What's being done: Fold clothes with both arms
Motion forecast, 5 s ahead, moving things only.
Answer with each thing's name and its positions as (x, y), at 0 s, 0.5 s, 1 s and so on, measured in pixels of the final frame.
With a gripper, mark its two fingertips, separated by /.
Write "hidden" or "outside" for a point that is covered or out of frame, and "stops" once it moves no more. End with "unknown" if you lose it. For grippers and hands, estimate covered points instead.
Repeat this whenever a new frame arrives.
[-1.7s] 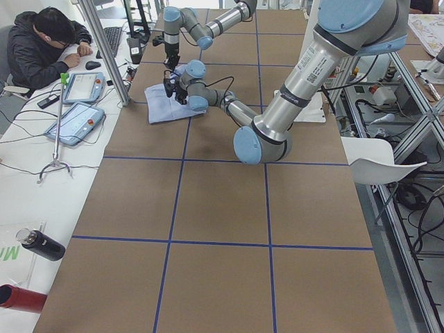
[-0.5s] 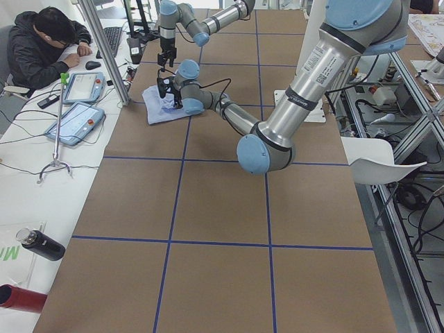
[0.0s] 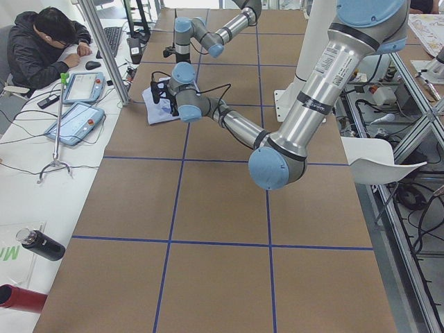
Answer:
light blue shirt: (172, 99) (172, 99) (172, 99) (171, 98) (171, 96) (170, 95) (170, 95) (170, 95) (170, 95) (171, 95) (179, 92)
robot's left gripper: (172, 113)/(169, 95) (172, 111)/(169, 93) (173, 109)/(169, 91) (173, 108)/(169, 89) (173, 107)/(169, 89) (173, 108)/(169, 90) (173, 108)/(169, 89) (173, 107)/(169, 89) stops
robot's right gripper: (179, 85)/(186, 78) (188, 88)/(194, 82) (185, 83)/(190, 75) (181, 78)/(185, 71) (178, 77)/(182, 69) (174, 75)/(178, 68) (178, 75)/(181, 67) (179, 73)/(184, 65) (180, 72)/(182, 66) (186, 71)/(186, 71) (206, 76)/(206, 75)

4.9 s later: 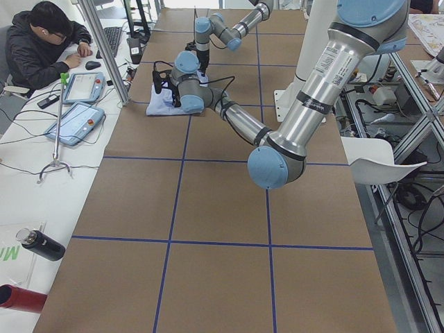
light blue shirt: (178, 92) (184, 90) (190, 87) (196, 84) (196, 84) (196, 84) (196, 84) (196, 84) (195, 83) (191, 83) (188, 83)
robot's right gripper: (203, 76)/(203, 76) (225, 71)/(225, 70) (220, 71)/(224, 65) (203, 65)/(202, 57) (193, 70)/(189, 63) (197, 72)/(193, 66) (200, 74)/(196, 70) (198, 74)/(198, 74) (192, 70)/(192, 70) (182, 68)/(182, 68) (175, 71)/(175, 70)

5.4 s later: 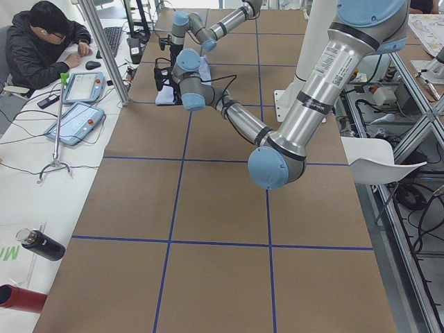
robot's left gripper: (175, 101)/(172, 83) (177, 102)/(175, 83) (175, 123)/(178, 105) (161, 152)/(170, 136) (149, 199)/(164, 183) (145, 223)/(160, 206) (160, 238)/(172, 219) (179, 239)/(191, 218) (193, 245)/(202, 221) (196, 247)/(203, 222) (195, 251)/(202, 226)
robot's right gripper: (175, 73)/(173, 67) (176, 63)/(175, 55) (185, 42)/(184, 34) (199, 24)/(197, 16) (211, 17)/(210, 9) (214, 12)/(215, 5) (223, 10)/(224, 3) (226, 9)/(226, 3) (226, 8)/(227, 2) stops

